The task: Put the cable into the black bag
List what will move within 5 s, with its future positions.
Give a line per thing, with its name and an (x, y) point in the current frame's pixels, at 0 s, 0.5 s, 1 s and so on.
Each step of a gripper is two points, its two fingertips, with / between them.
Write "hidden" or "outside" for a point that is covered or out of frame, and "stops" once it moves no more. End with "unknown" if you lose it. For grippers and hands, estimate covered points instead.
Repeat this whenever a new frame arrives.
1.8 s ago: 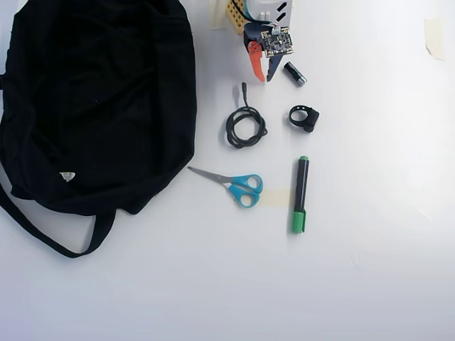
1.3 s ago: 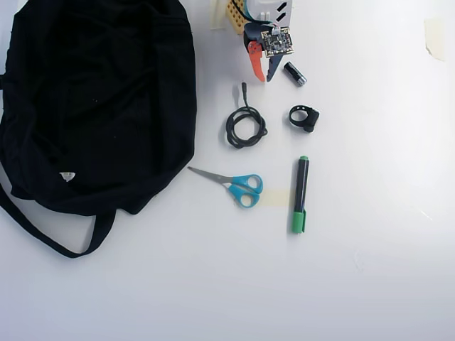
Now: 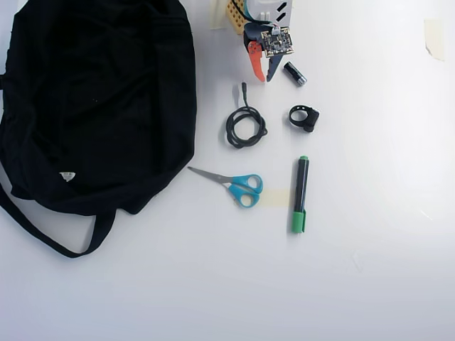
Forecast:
gripper: (270, 79)/(270, 79) (271, 79)/(271, 79) (280, 89)/(280, 89) (299, 133)/(299, 133) (323, 166)/(323, 166) (291, 173)/(291, 173) (294, 173)/(294, 173) (287, 172)/(287, 172) (277, 135)/(277, 136) (273, 104)/(273, 104) (273, 103)/(273, 103)

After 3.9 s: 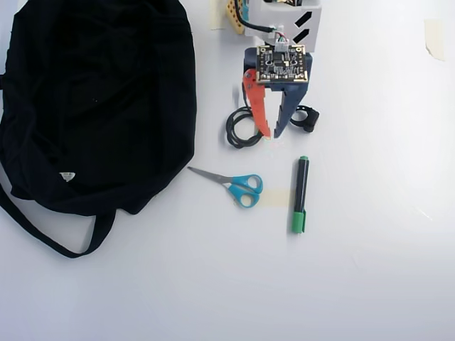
gripper: (279, 144)/(279, 144) (273, 106)/(273, 107) (274, 103)/(273, 103) (272, 101)/(272, 101) (271, 109)/(255, 125) (266, 127)/(250, 142) (266, 130)/(250, 145) (265, 131)/(250, 146) (264, 134)/(249, 148) (262, 132)/(247, 147) (261, 131)/(241, 149)

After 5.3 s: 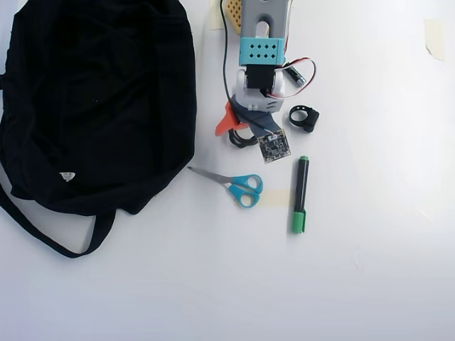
coiled black cable: (246, 124) (246, 124) (246, 124) (246, 124) (249, 124) (256, 122) (264, 119) (269, 116) (270, 112) stops
gripper: (261, 131)/(242, 150) (261, 132)/(242, 151) (261, 133)/(242, 151) (261, 133)/(242, 151) (261, 133)/(242, 150) (261, 133)/(256, 138) (261, 133)/(260, 133) (261, 133)/(260, 133) (263, 126)/(263, 126) (264, 117)/(264, 118) (261, 116)/(261, 116)

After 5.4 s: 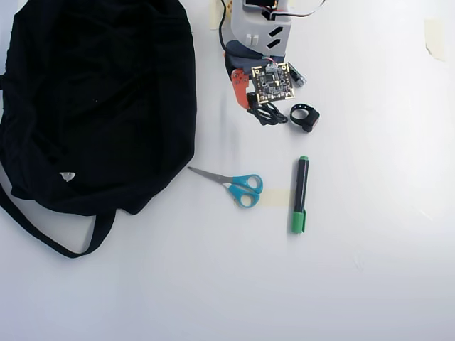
coiled black cable: (267, 111) (253, 115) (234, 114) (198, 103) (124, 65) (102, 40) (110, 63) stops
gripper: (256, 118)/(255, 118) (244, 120)/(244, 120) (229, 120)/(229, 120) (192, 111)/(191, 111) (113, 67)/(113, 67) (89, 39)/(89, 39) (108, 59)/(91, 46) (227, 96)/(226, 96) (270, 81)/(270, 81) (265, 91)/(265, 91) (263, 82)/(263, 82)

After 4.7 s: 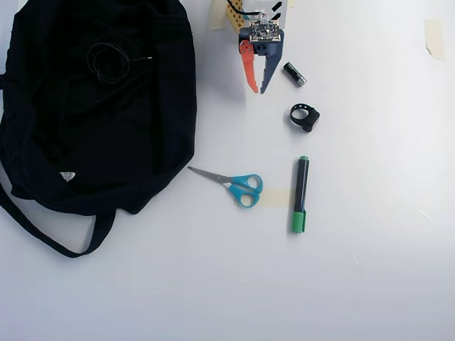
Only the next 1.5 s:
gripper: (264, 92)/(264, 92) (263, 79)/(262, 79) stops

